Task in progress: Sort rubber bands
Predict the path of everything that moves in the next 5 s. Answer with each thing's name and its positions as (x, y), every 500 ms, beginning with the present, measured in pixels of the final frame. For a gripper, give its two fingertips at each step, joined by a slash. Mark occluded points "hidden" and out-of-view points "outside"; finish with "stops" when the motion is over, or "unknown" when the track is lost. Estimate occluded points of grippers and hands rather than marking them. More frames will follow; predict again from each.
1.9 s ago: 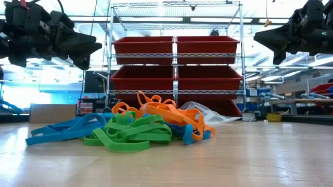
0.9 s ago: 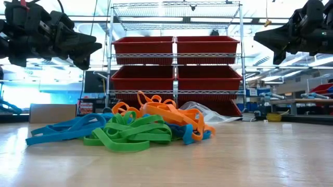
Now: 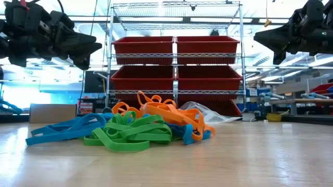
robot's left gripper: (101, 45)/(95, 39) (100, 28)/(94, 21) (99, 23)/(93, 16) (101, 25)/(95, 17) (110, 22)/(109, 17) (105, 57)/(105, 55) (128, 82)/(129, 79) (144, 73)/(146, 70) (180, 93)/(182, 91) (188, 97)/(191, 96) (189, 101)/(192, 99)
robot's right gripper: (255, 38)/(254, 40) (257, 27)/(256, 29) (255, 30)/(254, 33) (252, 28)/(251, 30) outside/(219, 6) (204, 21)/(204, 25) (199, 51)/(199, 54) (199, 40)/(200, 44) (203, 16)/(202, 22) (209, 8)/(207, 15) (208, 6)/(206, 13)

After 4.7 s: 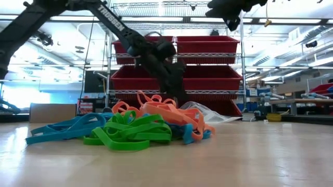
clear plastic zip bag: (207, 114) (207, 114) (207, 114) (205, 112) (196, 93) (180, 65) (177, 59) (178, 55) (168, 67) (158, 79) (172, 78)
robot's left gripper: (186, 101)/(189, 100) (190, 104)/(192, 102) (191, 105)/(193, 105) (199, 105)/(199, 105) (181, 80)/(181, 80) (166, 43)/(166, 43) (173, 31)/(173, 31) (174, 26)/(174, 26) (175, 26)/(175, 26) (162, 52)/(162, 52) (169, 51)/(169, 51)
robot's right gripper: (208, 7)/(207, 14) (208, 6)/(206, 13) (208, 3)/(206, 11) (208, 3)/(206, 10) (215, 16)/(213, 23) (215, 16)/(214, 22) (211, 34)/(212, 40) (201, 45)/(202, 51) (195, 45)/(195, 47) (197, 44)/(198, 48) (195, 46)/(197, 54)

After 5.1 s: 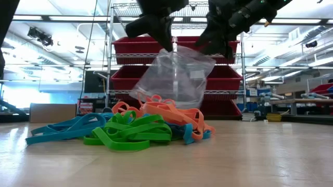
clear plastic zip bag: (174, 78) (169, 73) (165, 67) (163, 65) (165, 69) (160, 73) (162, 74) (172, 80) (194, 83) (188, 73) (186, 72)
robot's left gripper: (171, 50)/(171, 50) (173, 45)/(173, 45) (172, 44)/(172, 44) (175, 40)/(175, 40) (175, 37)/(175, 37) (166, 46)/(166, 47) (177, 48)/(172, 50) (159, 19)/(157, 19) (136, 69)/(129, 68) (116, 119)/(105, 122) (121, 131)/(120, 131)
robot's right gripper: (195, 46)/(197, 55) (195, 62)/(199, 69) (190, 59)/(193, 69) (190, 62)/(192, 68) (193, 72)/(193, 72) (187, 66)/(187, 66) (186, 65)/(186, 65) (193, 71)/(193, 71) (213, 68)/(213, 68) (211, 61)/(211, 61) (210, 60)/(210, 60)

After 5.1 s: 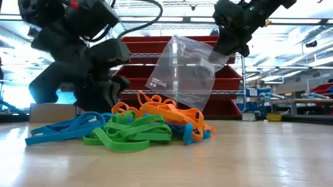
clear plastic zip bag: (186, 72) (186, 72) (186, 72) (186, 72) (186, 72) (186, 72) (181, 72) (173, 59) (172, 55) (165, 50) (170, 53)
blue rubber band: (106, 117) (149, 46) (147, 42) (146, 39) (147, 40) (153, 40) hidden (184, 9) (183, 10) (157, 30) (163, 37)
blue rubber band: (100, 119) (143, 63) (135, 60) (135, 59) (138, 79) hidden hidden hidden hidden hidden hidden
robot's left gripper: (122, 125)/(122, 126) (137, 48)/(137, 48) (136, 47)/(135, 47) (140, 46)/(139, 46) (142, 45)/(141, 44) (144, 43)/(144, 43) outside outside (187, 1)/(187, 1) (164, 23)/(164, 23) (163, 30)/(163, 26)
robot's right gripper: (210, 60)/(210, 60) (209, 60)/(209, 60) (209, 60)/(209, 60) (209, 60)/(209, 60) (209, 60)/(209, 60) (209, 60)/(209, 60) (206, 61)/(206, 61) (195, 50)/(195, 50) (191, 40)/(191, 40) (183, 31)/(183, 31) (186, 33)/(186, 33)

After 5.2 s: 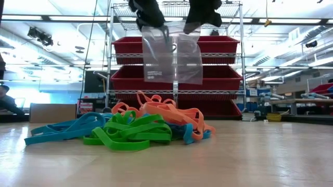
clear plastic zip bag: (172, 54) (173, 56) (190, 67) (188, 68) (195, 74) (213, 79) (210, 87) (196, 91) (189, 88) (193, 86) (202, 79)
blue rubber band: (165, 39) (168, 48) (185, 59) (175, 70) (179, 81) (202, 87) (200, 96) (185, 102) (177, 101) (181, 98) (190, 91)
blue rubber band: hidden hidden hidden hidden hidden hidden hidden (177, 44) (181, 65) (190, 73) (199, 79)
robot's left gripper: (164, 28)/(164, 20) (153, 11)/(150, 2) (131, 77)/(123, 77) (144, 111)/(136, 116) (153, 133)/(148, 137) (147, 132)/(147, 132) (159, 68)/(159, 68) (175, 39)/(175, 39) (176, 59)/(176, 59) (178, 55)/(177, 56) (149, 35)/(146, 31)
robot's right gripper: (186, 32)/(186, 32) (190, 35)/(190, 35) (207, 45)/(207, 45) (201, 49)/(201, 49) (210, 57)/(210, 57) (233, 59)/(233, 59) (226, 66)/(226, 66) (202, 68)/(202, 68) (202, 66)/(202, 66) (202, 66)/(202, 66) (211, 64)/(211, 64)

